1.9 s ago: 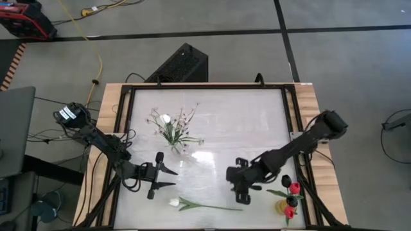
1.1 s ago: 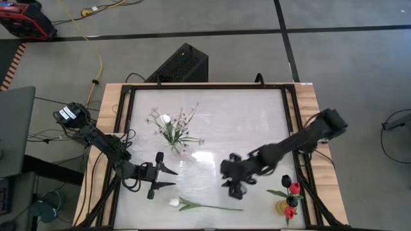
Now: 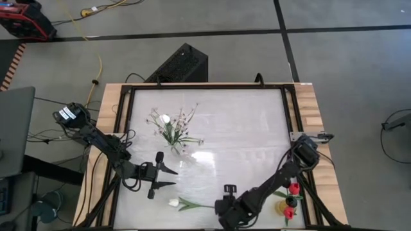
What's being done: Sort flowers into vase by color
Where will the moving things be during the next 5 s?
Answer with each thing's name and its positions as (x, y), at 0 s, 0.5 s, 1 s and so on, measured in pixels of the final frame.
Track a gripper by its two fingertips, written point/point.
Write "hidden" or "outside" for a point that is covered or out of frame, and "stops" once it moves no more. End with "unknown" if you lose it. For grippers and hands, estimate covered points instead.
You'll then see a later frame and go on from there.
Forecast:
white tulip with green stem: (198, 205) (196, 203) (196, 203) (184, 185) (185, 184) (179, 171) (173, 159) (167, 146) (161, 136) (160, 131) (164, 133)
robot's left gripper: (178, 175)/(177, 183) (178, 174)/(177, 182) (182, 163)/(183, 171) (204, 171)/(203, 179) (209, 176)/(209, 185) (205, 178)/(205, 180) (198, 172)/(198, 172) (178, 152)/(178, 152) (166, 143)/(166, 143) (168, 134)/(168, 134) (169, 136)/(169, 136)
robot's right gripper: (227, 211)/(227, 204) (225, 198)/(225, 198) (227, 191)/(227, 191) (212, 179)/(211, 179) (211, 179)/(211, 179) (211, 178)/(211, 178) (213, 181)/(208, 171) (215, 183)/(210, 171) (215, 180)/(210, 168) (214, 176)/(209, 164) (214, 176)/(209, 165)

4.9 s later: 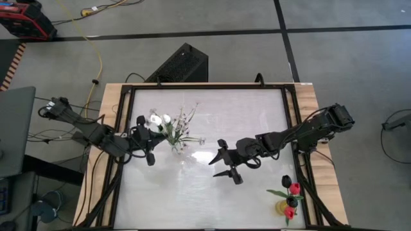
white tulip with green stem: (164, 132) (164, 134) (162, 132) (159, 130) (162, 131) (166, 134) (171, 137) stops
glass vase with pale bouquet: (174, 132) (174, 132) (175, 133) (176, 134) (177, 135) (178, 138) (179, 140) stops
robot's left gripper: (169, 135)/(169, 135) (169, 136)/(170, 137) (169, 136)/(171, 142) (171, 137)/(171, 137) (170, 135)/(170, 135) (176, 145)/(176, 145) (174, 145)/(175, 151) (160, 152)/(160, 160) (147, 141)/(147, 149) (147, 129)/(149, 137) (159, 127)/(160, 136)
robot's right gripper: (214, 176)/(209, 165) (214, 176)/(209, 165) (214, 176)/(209, 165) (214, 176)/(209, 165) (214, 176)/(210, 165) (214, 176)/(210, 165) (214, 176)/(210, 165) (215, 177)/(211, 165) (220, 176)/(217, 165) (231, 162)/(230, 150) (234, 130)/(235, 119)

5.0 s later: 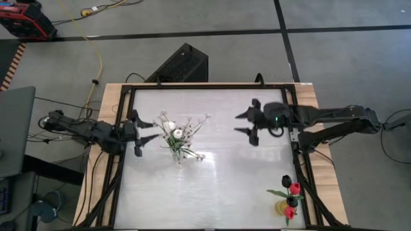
robot's left gripper: (159, 127)/(160, 136) (151, 116)/(154, 123) (160, 133)/(160, 139) (161, 139)/(161, 143) (161, 140)/(161, 141) (161, 141)/(161, 141) (163, 145)/(163, 145) (162, 150)/(162, 150) stops
robot's right gripper: (234, 130)/(235, 119) (234, 115)/(236, 107) (236, 126)/(236, 126) (238, 131)/(238, 131) (247, 124)/(247, 124) (250, 121)/(250, 121) (251, 124)/(251, 123) stops

